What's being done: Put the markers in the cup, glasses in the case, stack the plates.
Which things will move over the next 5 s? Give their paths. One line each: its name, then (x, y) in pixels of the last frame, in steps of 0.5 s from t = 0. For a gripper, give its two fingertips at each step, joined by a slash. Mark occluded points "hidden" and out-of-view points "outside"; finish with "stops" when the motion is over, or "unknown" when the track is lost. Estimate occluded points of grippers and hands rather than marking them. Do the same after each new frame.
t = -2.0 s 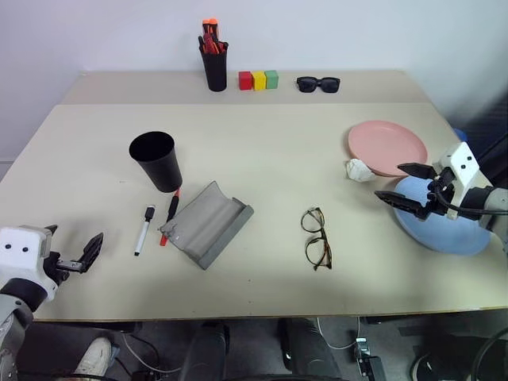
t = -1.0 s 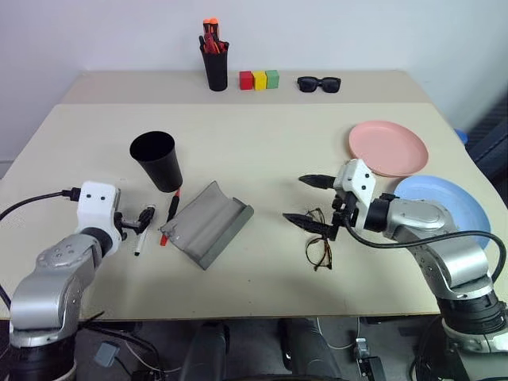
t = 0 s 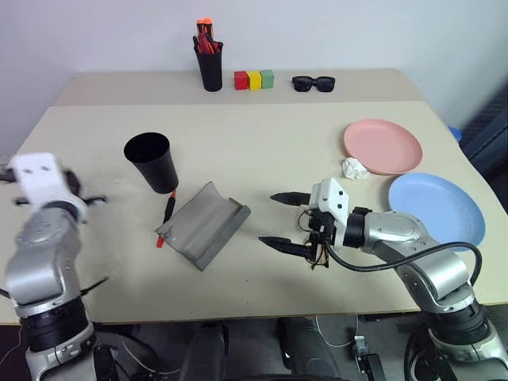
white marker with black cap: hidden (107, 98) (143, 123) (153, 164) (153, 164) (153, 164) (147, 161) hidden hidden hidden hidden
red and black marker: (170, 217) (170, 217) (170, 217) (170, 217) (166, 217) (162, 217) (158, 204) (147, 129) (103, 94) (119, 119) (145, 158)
black cup: (156, 161) (156, 161) (156, 161) (156, 161) (156, 161) (156, 161) (136, 159) stops
left gripper: (62, 170)/(69, 170) (99, 67)/(107, 66) (134, 94)/(148, 94) (78, 95)/(113, 94) (107, 136)/(135, 135) (136, 176)/(156, 175) (157, 187)/(165, 186) (143, 112)/(152, 112) (95, 82)/(105, 82) (103, 97)/(114, 97) (111, 110)/(125, 111)
right gripper: (258, 238)/(270, 197) (225, 193)/(246, 158) (222, 192)/(245, 159) (222, 195)/(244, 160) (231, 194)/(252, 159) (240, 193)/(260, 158) (240, 194)/(260, 160) (234, 195)/(253, 160) (197, 164)/(222, 127) (197, 166)/(222, 130) (204, 172)/(228, 135)

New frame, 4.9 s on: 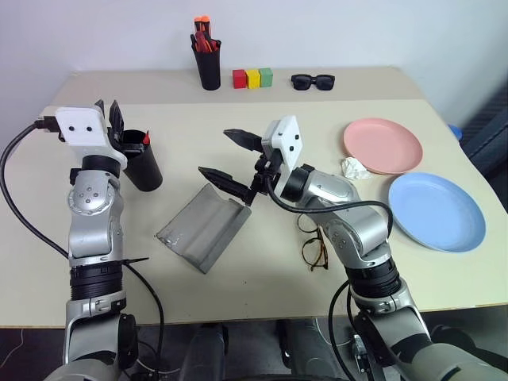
gray glasses case: (206, 225) (212, 221) (218, 216) (227, 211) (236, 208) stops
tortoiseshell eyeglasses: (317, 238) (317, 238) (317, 238) (317, 238) (317, 238) (317, 238) (297, 230) (262, 216) (228, 202) (231, 216) (231, 218)
left gripper: (101, 99)/(115, 100) (153, 153)/(164, 156) (205, 207)/(213, 212) (231, 224)/(234, 239) (236, 215)/(236, 237) (211, 222)/(220, 245) (194, 219)/(206, 240) (177, 217)/(192, 235) (160, 215)/(177, 231) (164, 208)/(180, 223) (217, 167)/(224, 172)
right gripper: (198, 167)/(223, 131) (231, 190)/(250, 152) (264, 213)/(277, 173) (291, 221)/(305, 184) (312, 221)/(329, 193) (309, 233)/(328, 220) (289, 227)/(305, 219) (258, 213)/(268, 207) (227, 198)/(231, 194) (234, 211)/(237, 191) (268, 215)/(274, 188)

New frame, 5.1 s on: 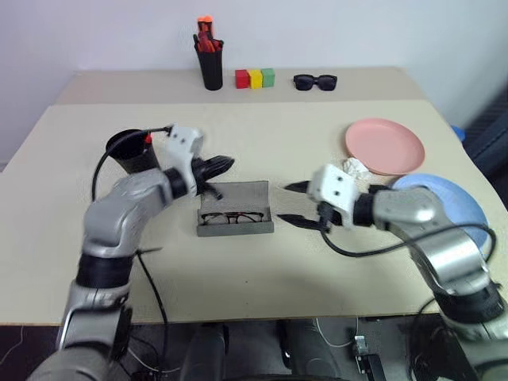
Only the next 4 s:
gray glasses case: (236, 208) (232, 214) (236, 230) (243, 253) stops
pink plate: (387, 148) (387, 148) (387, 148) (387, 148) (406, 157) (429, 169) (439, 196) (440, 204) (442, 213)
crumpled white tissue: (358, 169) (358, 169) (358, 169) (358, 169) (357, 171) (356, 172) (355, 174) (363, 166) (372, 159)
left gripper: (230, 157)/(235, 160) (220, 178)/(224, 181) (219, 194)/(224, 199) (222, 198)/(225, 202) (221, 200)/(224, 203) (225, 199)/(228, 202) (229, 196)/(233, 199) (228, 200)/(231, 203) (227, 204)/(230, 207)
right gripper: (276, 215)/(283, 187) (289, 217)/(299, 191) (312, 201)/(324, 179) (356, 167)/(371, 156) (382, 182)/(392, 171) (410, 198)/(418, 187) (429, 225)/(436, 213) (402, 197)/(409, 186) (375, 168)/(382, 160)

